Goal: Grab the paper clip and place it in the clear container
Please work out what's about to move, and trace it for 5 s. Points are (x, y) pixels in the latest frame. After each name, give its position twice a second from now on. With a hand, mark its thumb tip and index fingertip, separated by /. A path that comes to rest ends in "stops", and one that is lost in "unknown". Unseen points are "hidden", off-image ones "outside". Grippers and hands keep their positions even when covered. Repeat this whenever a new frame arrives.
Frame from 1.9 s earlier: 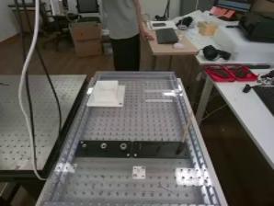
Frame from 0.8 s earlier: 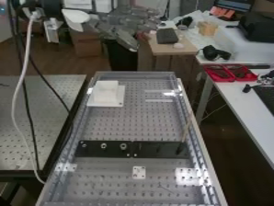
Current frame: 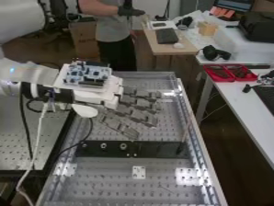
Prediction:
robot hand: (161, 95)/(161, 108) (155, 140)/(162, 154) (153, 157)/(173, 173) (151, 161)/(178, 178) (149, 162)/(178, 179) (149, 163)/(178, 180) (150, 162)/(180, 177) stops
gloved human hand (left in image): (138, 11)/(145, 12) (141, 24)/(147, 26) (145, 28)/(152, 29) (146, 31)/(153, 32) (146, 33)/(153, 34) (146, 34)/(153, 35) stops

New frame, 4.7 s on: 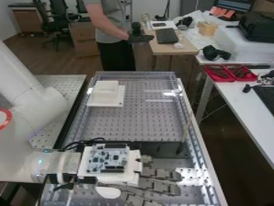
robot hand: (151, 164)/(181, 177) (150, 163)/(180, 176) (149, 163)/(179, 175) (150, 162)/(180, 174) (149, 163)/(180, 175) (151, 128)/(177, 134) (153, 93)/(173, 93) (156, 62)/(171, 56) (158, 44)/(176, 39) (166, 50)/(180, 47) (171, 63)/(185, 64)
gloved human hand (left in image): (147, 36)/(154, 37) (147, 36)/(154, 37) (147, 36)/(153, 37) (147, 36)/(154, 38) (147, 35)/(153, 36) (145, 23)/(152, 23) (144, 10)/(151, 10) (143, 0)/(150, 0) (145, 0)/(152, 0) (147, 3)/(154, 5) (149, 8)/(156, 10)

